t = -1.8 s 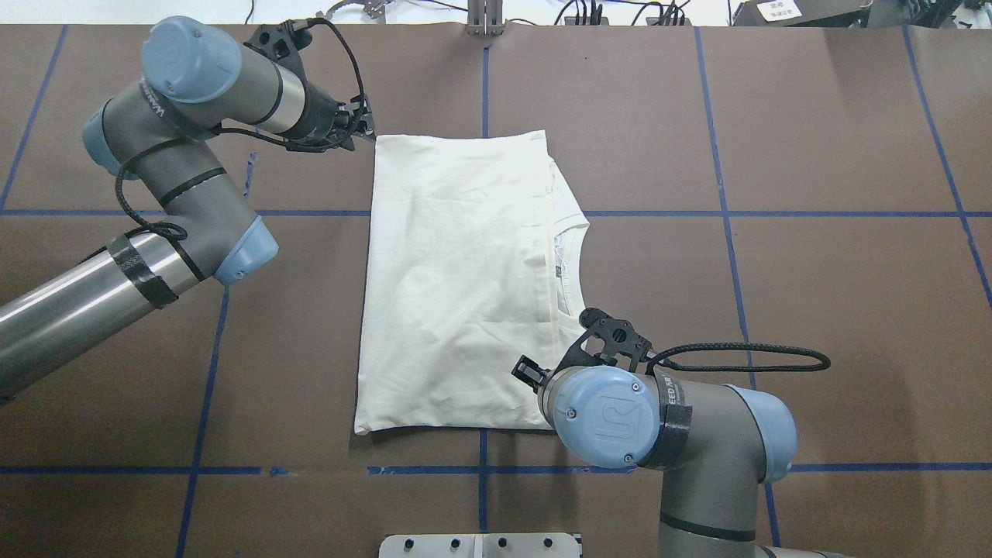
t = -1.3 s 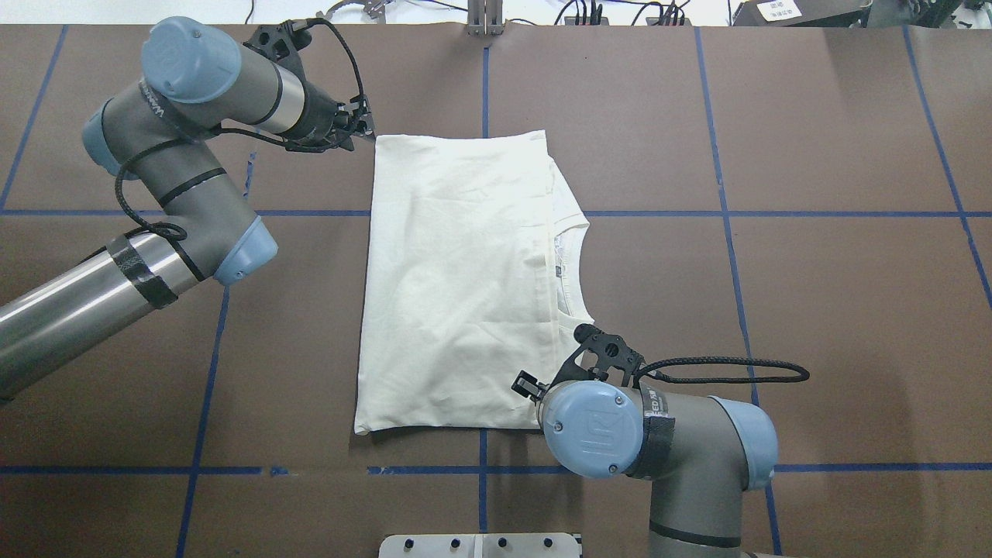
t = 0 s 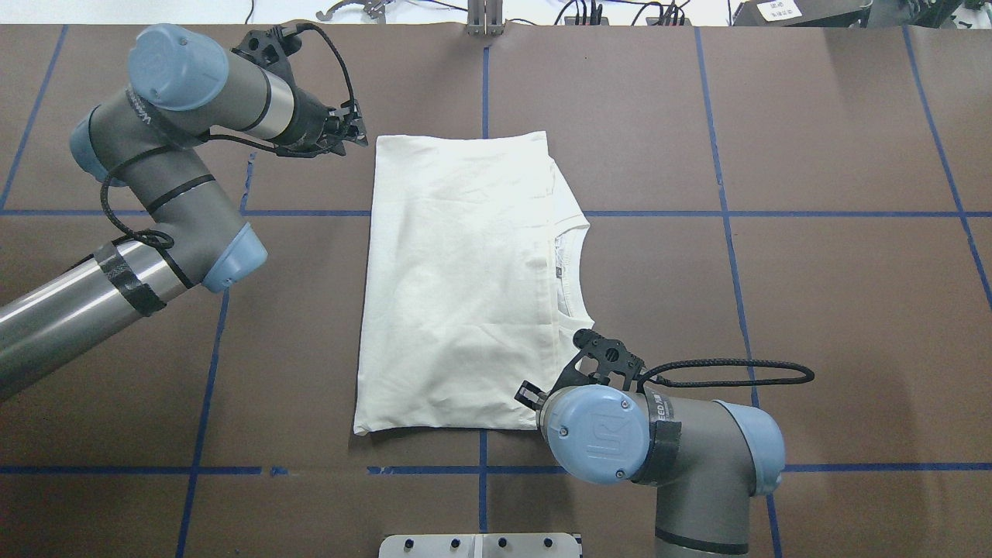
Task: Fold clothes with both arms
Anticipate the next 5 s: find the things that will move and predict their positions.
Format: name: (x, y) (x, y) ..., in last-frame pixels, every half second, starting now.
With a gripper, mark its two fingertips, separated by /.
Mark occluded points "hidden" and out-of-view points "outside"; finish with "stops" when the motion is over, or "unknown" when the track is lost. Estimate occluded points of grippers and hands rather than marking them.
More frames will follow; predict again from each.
white t-shirt: (470, 284) (475, 292) (479, 296) (479, 296) (479, 296) (482, 302) (489, 328) (494, 321) (497, 296) (498, 283) (498, 277)
robot's left gripper: (346, 150)/(367, 141) (351, 229)/(373, 216) (363, 379)/(390, 360) (362, 436)/(390, 417) (365, 447)/(388, 433) (369, 446)/(370, 445) (385, 471)/(386, 471) (392, 418)/(394, 417) (383, 311)/(384, 310) (386, 243)/(387, 243) (390, 231)/(390, 231)
robot's right gripper: (555, 412)/(555, 412) (570, 415)/(570, 416) (571, 421)/(571, 421) (571, 421)/(572, 422) (571, 421)/(572, 422) (576, 428)/(576, 428) (586, 470)/(586, 470) (609, 413)/(609, 414) (593, 300)/(594, 301) (575, 251)/(576, 251) (580, 239)/(580, 240)

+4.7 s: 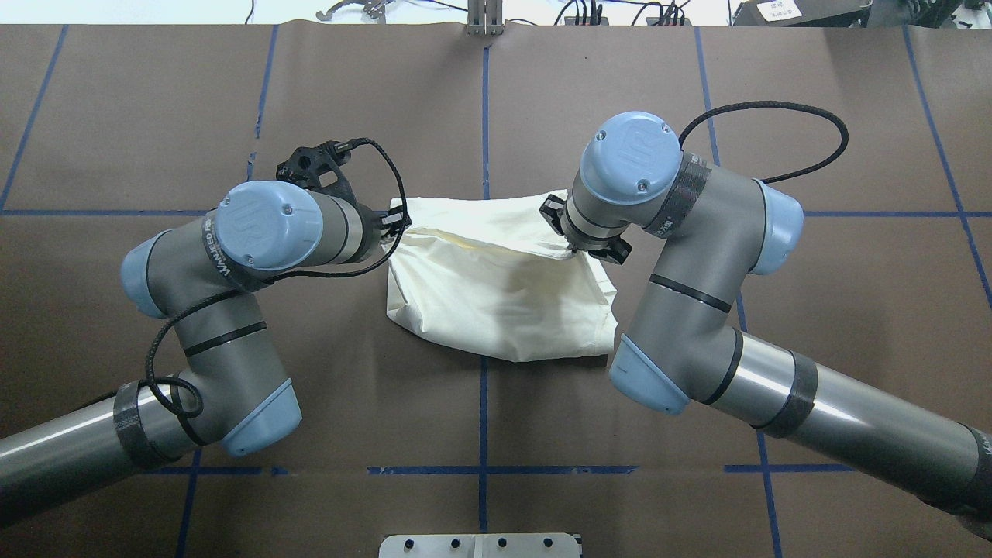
robot's left gripper: (388, 236)/(389, 236) (392, 225)/(393, 225) (395, 205)/(403, 202) (377, 201)/(391, 195) (378, 229)/(378, 229) (401, 276)/(402, 275) (403, 337)/(403, 337) (397, 378)/(397, 378) (427, 309)/(428, 309) (437, 314)/(438, 314) (412, 325)/(412, 325)
robot's right gripper: (574, 246)/(575, 246) (579, 233)/(579, 234) (573, 232)/(574, 232) (572, 232)/(573, 232) (571, 231)/(571, 231) (571, 231)/(572, 231) (572, 231)/(572, 231) (574, 228)/(574, 229) (566, 219)/(586, 231) (562, 202)/(610, 229) (567, 196)/(617, 225)

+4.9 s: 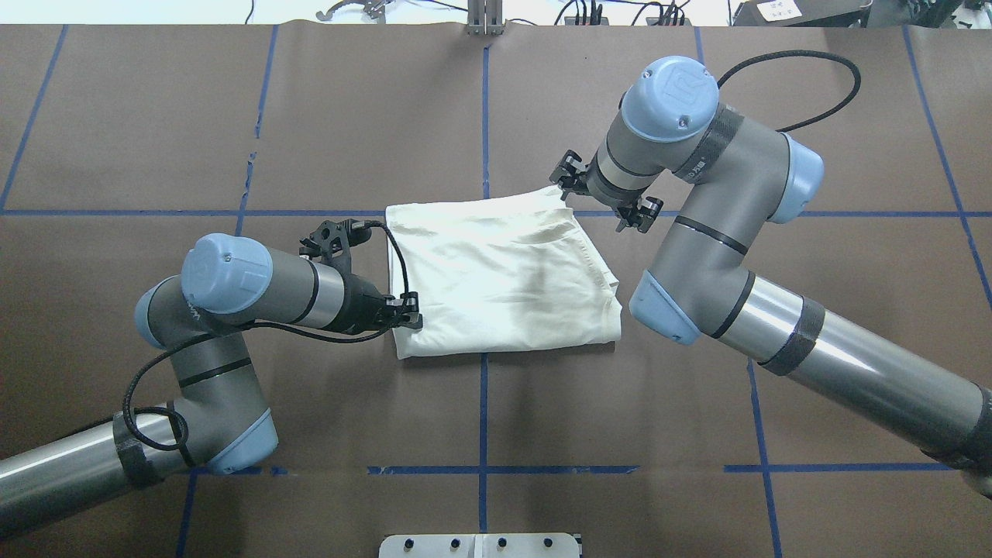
robot's left gripper: (421, 322)/(421, 322) (402, 327)/(402, 327) (380, 330)/(380, 330) (357, 333)/(358, 333) (260, 308)/(260, 308) (56, 227)/(57, 227) outside outside outside outside outside
robot's right gripper: (567, 197)/(617, 225) (568, 193)/(619, 222) (571, 194)/(622, 223) (575, 193)/(626, 223) (670, 195)/(726, 219) (871, 187)/(934, 198) outside outside outside outside outside

